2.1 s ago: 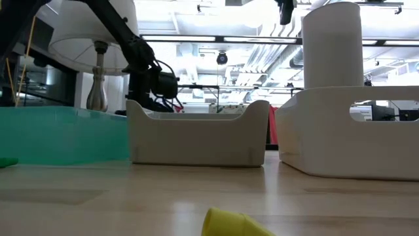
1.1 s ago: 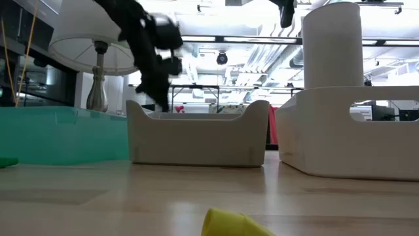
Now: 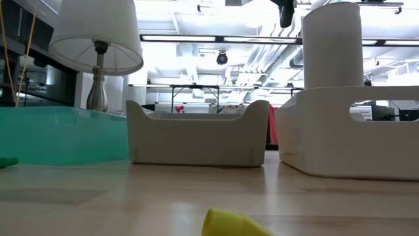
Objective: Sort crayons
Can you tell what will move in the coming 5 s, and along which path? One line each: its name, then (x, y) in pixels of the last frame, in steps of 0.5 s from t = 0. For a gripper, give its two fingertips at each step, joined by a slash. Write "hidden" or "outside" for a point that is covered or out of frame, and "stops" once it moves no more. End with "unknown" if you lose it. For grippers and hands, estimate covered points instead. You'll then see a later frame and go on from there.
robot's left gripper: outside outside outside (133, 2)/(133, 2) (106, 91)/(106, 91) (103, 122)/(103, 122) (95, 148)/(95, 148) (93, 153)/(95, 153) (99, 123)/(105, 120) outside outside
robot's right gripper: outside outside outside outside outside outside/(246, 5) outside/(246, 5) outside/(246, 5) outside/(246, 5) outside/(246, 4) outside

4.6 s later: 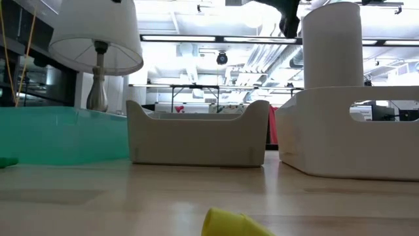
white bin with handle slot: (354, 134) (354, 134) (354, 134) (354, 134) (354, 134) (354, 134) (354, 134) (351, 134) (345, 134) (338, 134) (336, 134)

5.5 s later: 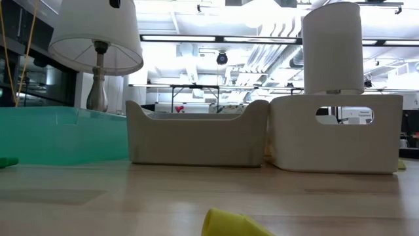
robot's left gripper: outside outside outside outside outside outside outside outside outside outside (162, 16)/(162, 16)
robot's right gripper: outside outside outside outside (322, 4)/(322, 4) outside outside outside outside outside outside/(242, 5)

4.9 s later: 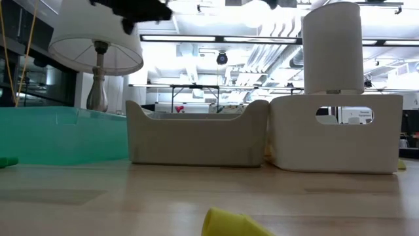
gray crayon: hidden hidden hidden (115, 11) hidden hidden (97, 95) hidden hidden hidden hidden
robot's left gripper: (174, 17)/(174, 16) (137, 11)/(137, 10) (129, 20)/(129, 20) (96, 38)/(96, 38) (67, 93)/(68, 93) (85, 90)/(86, 90) (83, 119)/(84, 119) (85, 136)/(87, 136) (83, 135)/(89, 134) (82, 76)/(84, 75) (47, 112)/(47, 112)
robot's right gripper: outside (280, 19)/(285, 34) (280, 31)/(288, 49) (279, 32)/(288, 50) (282, 39)/(292, 55) (288, 50)/(298, 64) (296, 60)/(306, 72) stops

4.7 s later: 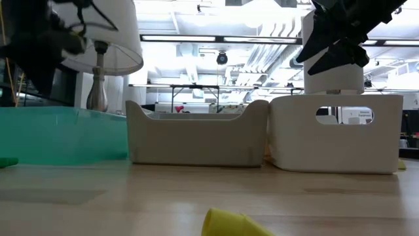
translucent teal bin: (64, 136) (64, 136) (73, 136) (92, 136) (96, 136) stops
gray bin with scooped sides: (198, 136) (198, 136) (198, 136) (216, 136) (221, 136) stops
white bin with handle slot: (336, 134) (336, 134) (336, 134) (354, 134) (360, 134) stops
robot's left gripper: (49, 94)/(49, 94) (51, 118)/(51, 118) (47, 128)/(47, 128) (73, 127)/(73, 127) (84, 107)/(84, 107) (112, 64)/(112, 64) (121, 57)/(121, 57) (121, 57)/(121, 57) (121, 57)/(121, 57) (152, 19)/(152, 19) outside
robot's right gripper: (297, 62)/(307, 73) (297, 62)/(307, 73) (297, 62)/(307, 73) (307, 67)/(315, 79) (286, 58)/(295, 72) (237, 96)/(238, 96) (244, 117)/(244, 117) (259, 122)/(259, 122) (264, 120)/(264, 120) (277, 65)/(277, 65) outside

